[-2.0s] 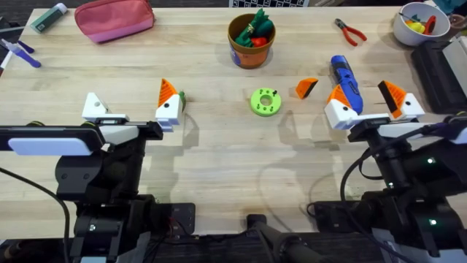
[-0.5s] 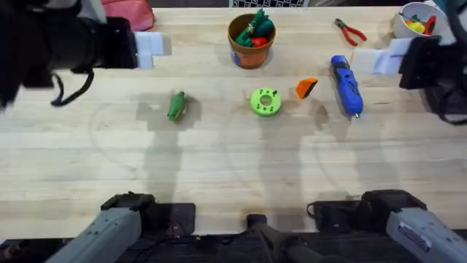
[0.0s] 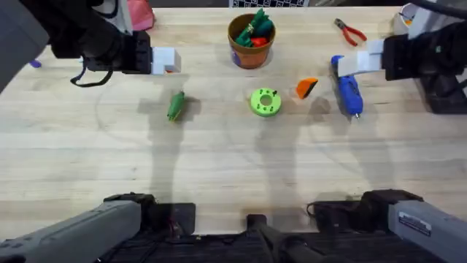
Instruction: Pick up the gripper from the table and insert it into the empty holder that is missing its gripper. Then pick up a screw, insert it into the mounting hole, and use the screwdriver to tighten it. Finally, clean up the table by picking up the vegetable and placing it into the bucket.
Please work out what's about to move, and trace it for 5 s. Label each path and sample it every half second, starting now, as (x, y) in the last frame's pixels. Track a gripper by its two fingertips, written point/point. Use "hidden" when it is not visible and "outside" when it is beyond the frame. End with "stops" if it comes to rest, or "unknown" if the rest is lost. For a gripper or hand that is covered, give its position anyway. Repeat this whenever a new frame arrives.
green and yellow toy corn: (177, 106) (177, 106) (177, 106) (176, 106) (171, 106) (162, 105) (152, 107) (158, 107) stops
left gripper: (123, 69)/(170, 72) (132, 82)/(176, 93) (146, 96)/(187, 109) (153, 100)/(189, 114) (159, 94)/(176, 105) (145, 73)/(162, 79) (122, 60)/(180, 69) (101, 41)/(174, 42) (104, 46)/(184, 54) (107, 51)/(193, 66) (133, 69)/(208, 92)

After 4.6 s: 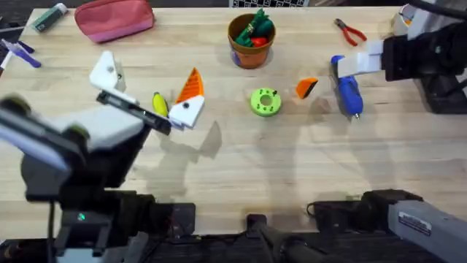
left gripper: (108, 52)/(195, 68) (140, 74)/(211, 98) (167, 92)/(226, 123) (175, 95)/(231, 132) (180, 97)/(234, 138) stops
right gripper: (344, 72)/(390, 71) (344, 72)/(390, 71) (344, 72)/(390, 71) (344, 72)/(390, 71) (344, 72)/(390, 71) (344, 72)/(390, 71) (344, 73)/(390, 72) (344, 75)/(390, 73) (325, 73)/(366, 58) (300, 87)/(336, 72) (299, 88)/(329, 76)

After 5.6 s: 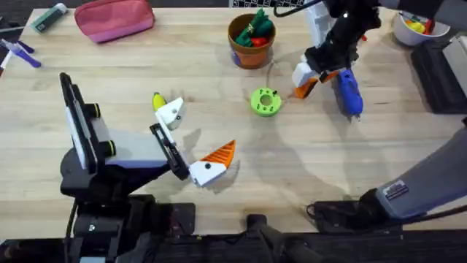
orange gripper fingertip with black pad: (306, 88) (308, 84) (309, 67) (275, 62) (240, 57) (222, 69) (216, 92) (209, 111) (204, 114) (201, 116) (198, 117)
right gripper: (298, 90)/(321, 81) (306, 83)/(313, 82) (309, 66)/(315, 66) (278, 61)/(283, 64) (247, 56)/(251, 61) (231, 67)/(235, 74) (224, 89)/(228, 95) (217, 107)/(222, 113) (213, 109)/(218, 116) (209, 110)/(214, 117) (206, 111)/(211, 118)

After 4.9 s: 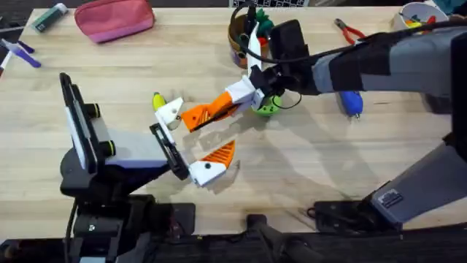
orange gripper fingertip with black pad: (198, 117) (198, 118) (195, 118) (195, 116) (194, 114) (191, 111) (187, 110) stops
left gripper: (181, 98)/(234, 140) (181, 98)/(234, 140) (181, 98)/(234, 140) (181, 98)/(234, 140) (181, 98)/(234, 140) (180, 97)/(233, 139) (179, 96)/(233, 138) (179, 96)/(233, 137) (178, 96)/(232, 137) (184, 97)/(232, 137) (210, 100)/(234, 139)
right gripper: (207, 110)/(212, 118) (206, 112)/(211, 119) (204, 111)/(209, 118) (203, 110)/(208, 118) (202, 107)/(207, 115) (198, 104)/(204, 113) (192, 102)/(199, 111) (188, 100)/(195, 110) (186, 100)/(193, 110) (184, 99)/(193, 110) (181, 96)/(198, 108)

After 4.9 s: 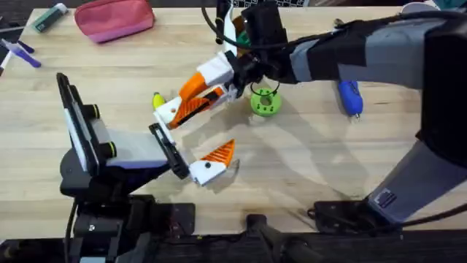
right gripper: (181, 96)/(198, 108) (180, 95)/(198, 107) (186, 93)/(202, 105) (193, 91)/(205, 103) (205, 90)/(212, 97) (239, 91)/(258, 96) (262, 92)/(290, 95) (266, 93)/(294, 92) (271, 93)/(298, 89) (270, 90)/(291, 88) (272, 93)/(285, 92)

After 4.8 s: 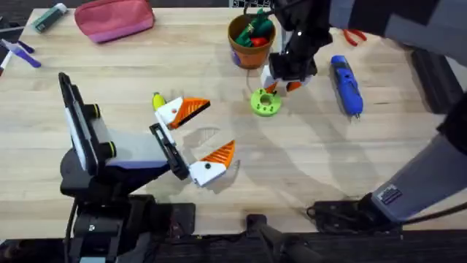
small black screw: (274, 93) (274, 93) (274, 93) (274, 93) (274, 93) (274, 94) (275, 94) (275, 93) (281, 66) hidden hidden
right gripper: (271, 92)/(287, 91) (274, 93)/(280, 94) (274, 94)/(278, 94) (274, 94)/(278, 94) (273, 94)/(278, 95) (273, 95)/(277, 95) (273, 95)/(277, 95) (274, 92)/(278, 93) (281, 65)/(286, 66) (249, 68)/(255, 69) (208, 80)/(213, 81)

